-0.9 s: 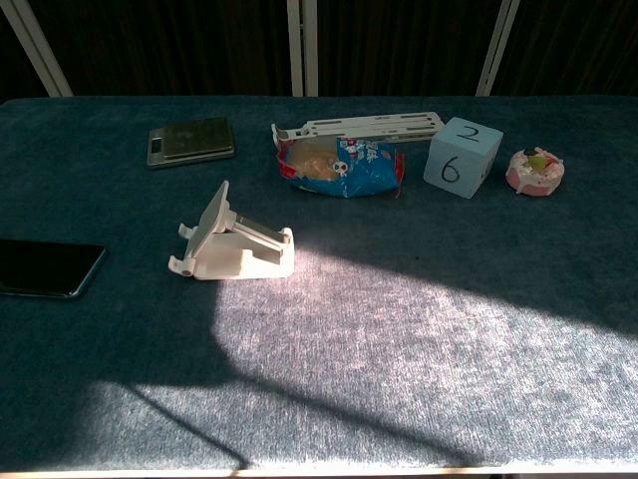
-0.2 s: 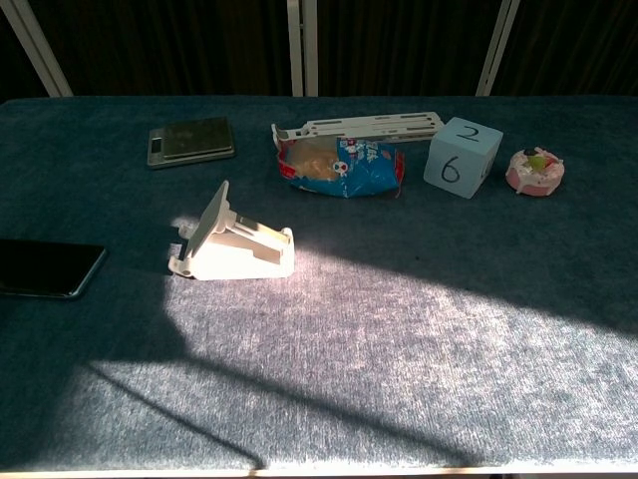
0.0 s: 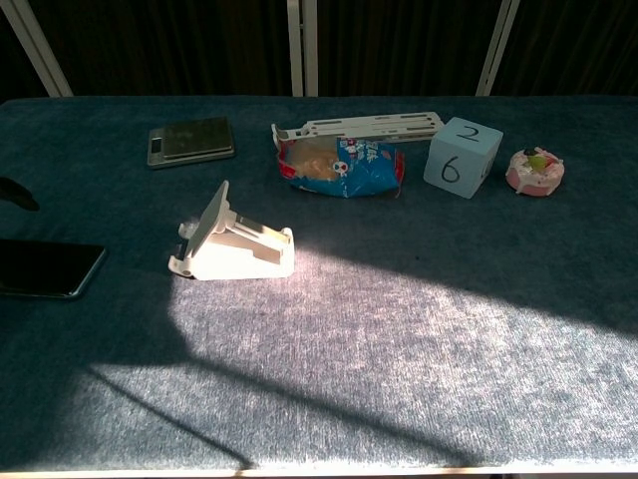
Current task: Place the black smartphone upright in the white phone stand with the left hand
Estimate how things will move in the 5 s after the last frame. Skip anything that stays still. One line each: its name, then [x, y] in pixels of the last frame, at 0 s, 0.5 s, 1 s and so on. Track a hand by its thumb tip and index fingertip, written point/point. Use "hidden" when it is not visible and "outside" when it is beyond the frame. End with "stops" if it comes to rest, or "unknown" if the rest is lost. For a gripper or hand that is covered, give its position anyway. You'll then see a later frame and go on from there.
black smartphone: [22, 267] [23, 266] [27, 260] [50, 233] [108, 174] [173, 173] [206, 188] [209, 190] [215, 195] [218, 198] [218, 199]
left robot hand: [0, 297]/[38, 209] [20, 295]/[64, 225] [42, 288]/[74, 233] [52, 257]/[80, 203] [115, 193]/[132, 137] [179, 193]/[194, 132] [212, 208]/[223, 146] [217, 209]/[226, 148] [226, 214]/[237, 155] [229, 218]/[242, 164] [200, 243]/[209, 134]

